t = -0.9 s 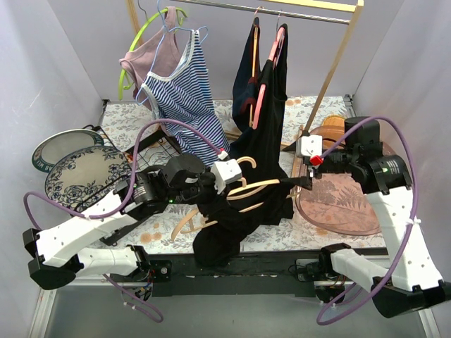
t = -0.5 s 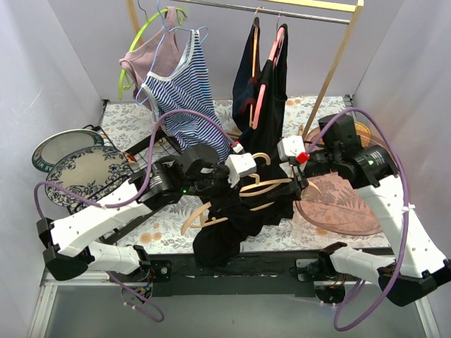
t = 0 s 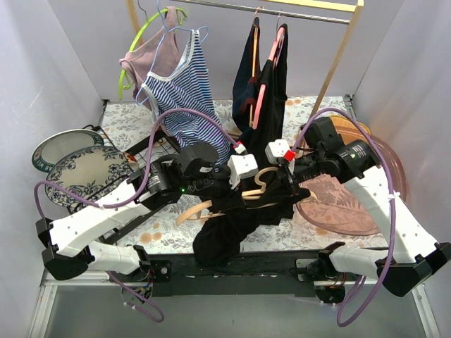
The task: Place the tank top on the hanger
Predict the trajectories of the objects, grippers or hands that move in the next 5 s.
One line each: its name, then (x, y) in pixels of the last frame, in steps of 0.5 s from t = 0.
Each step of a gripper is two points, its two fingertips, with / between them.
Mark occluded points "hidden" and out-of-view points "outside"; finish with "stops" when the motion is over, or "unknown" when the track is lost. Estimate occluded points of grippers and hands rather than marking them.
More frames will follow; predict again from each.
beige clothes hanger: (249, 199) (254, 203) (258, 206) (258, 206) (241, 208) (207, 196) (190, 153) (193, 99) (205, 69) (208, 52) (207, 49)
black tank top: (236, 223) (237, 225) (238, 225) (239, 226) (235, 227) (222, 217) (210, 189) (207, 154) (213, 138) (219, 122) (217, 121)
robot's left gripper: (244, 199)/(245, 203) (233, 189)/(241, 213) (226, 185)/(236, 215) (236, 199)/(242, 216) (229, 215)/(231, 218) (197, 209)/(200, 211) (184, 164)/(188, 166) (197, 96)/(201, 96) (205, 69)/(208, 69) (209, 54)/(211, 53) (212, 54)/(214, 53)
robot's right gripper: (259, 196)/(258, 194) (264, 200)/(263, 198) (266, 204)/(266, 202) (266, 204)/(265, 202) (271, 208)/(265, 185) (291, 169)/(300, 144) (300, 161)/(314, 142) (299, 169)/(313, 151) (298, 172)/(310, 155) stops

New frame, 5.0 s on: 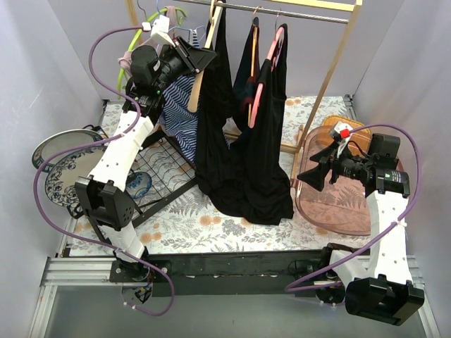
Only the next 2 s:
beige clothes hanger: (206, 49) (207, 51) (211, 55) (212, 57) (214, 58)
robot's left gripper: (212, 54)/(214, 53) (214, 53)/(215, 52) (211, 59)/(216, 51) (178, 63)/(196, 58) (151, 109)/(174, 114)
robot's right gripper: (297, 174)/(310, 158) (297, 175)/(309, 158) (298, 175)/(310, 158) (313, 156)/(336, 142) (361, 124)/(399, 122)

